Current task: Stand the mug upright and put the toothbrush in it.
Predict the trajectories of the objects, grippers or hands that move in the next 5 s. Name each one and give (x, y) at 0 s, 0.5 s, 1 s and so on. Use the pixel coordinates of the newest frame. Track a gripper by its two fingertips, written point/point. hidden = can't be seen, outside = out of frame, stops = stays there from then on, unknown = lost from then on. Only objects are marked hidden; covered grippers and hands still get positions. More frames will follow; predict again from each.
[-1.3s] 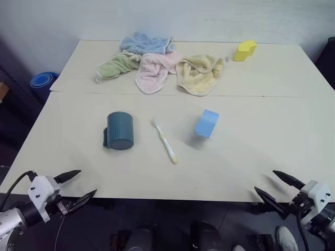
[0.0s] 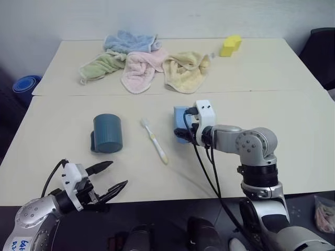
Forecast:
blue sponge: (183, 124) (253, 119) (283, 112) (287, 116) (288, 117) (289, 119) (292, 120) (291, 118) (292, 119) (289, 118) (293, 120)
teal mug: (107, 134) (110, 133) (111, 132) (114, 131) (117, 130) (120, 130) (128, 124) (165, 117) (209, 126) (208, 131) (212, 132)
white and yellow toothbrush: (155, 142) (157, 141) (159, 141) (161, 140) (162, 140) (163, 140) (165, 140) (164, 140) (164, 140) (163, 141) (166, 140)
left gripper: (114, 162)/(128, 180) (133, 146)/(147, 169) (133, 143)/(146, 165) (51, 167)/(73, 173) (69, 153)/(81, 156) (110, 134)/(110, 137) (121, 122)/(121, 125) (156, 104)/(156, 107) (198, 105)/(201, 111) (164, 112)/(172, 124) (97, 138)/(114, 152)
right gripper: (174, 131)/(177, 124) (245, 128)/(250, 120) (279, 128)/(296, 117) (243, 157)/(255, 133) (229, 168)/(239, 141) (225, 171)/(236, 144) (224, 169)/(238, 142) (232, 172)/(247, 147) (242, 178)/(261, 154) (236, 173)/(254, 148) (231, 171)/(244, 144)

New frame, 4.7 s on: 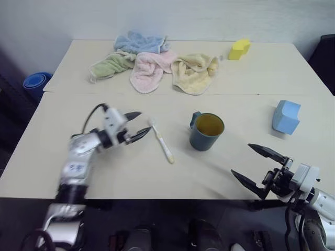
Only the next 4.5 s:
blue sponge: (286, 117) (297, 122) (288, 118) (298, 123) (290, 120) (289, 120) (290, 119) (291, 120) stops
teal mug: (206, 131) (215, 132) (207, 131) (215, 133) (209, 133) (208, 132) (209, 132) (210, 133) stops
white and yellow toothbrush: (162, 141) (170, 140) (163, 141) (170, 141) (176, 145) (163, 138) (161, 124) (173, 95) (184, 66) (226, 88)
left gripper: (142, 112)/(152, 127) (68, 155)/(88, 168) (160, 142)/(162, 144) (181, 139)/(183, 141) (178, 144)/(179, 145) (166, 128)/(167, 130) (161, 117)/(164, 120) (173, 93)/(175, 96) (185, 69)/(187, 71) (226, 90)/(228, 95)
right gripper: (231, 169)/(248, 144) (231, 172)/(241, 144) (233, 170)/(243, 144) (229, 168)/(242, 141) (231, 168)/(244, 142) (244, 179)/(258, 153) (253, 186)/(269, 162) (254, 184)/(272, 160) (255, 182)/(275, 159) (255, 173)/(280, 151)

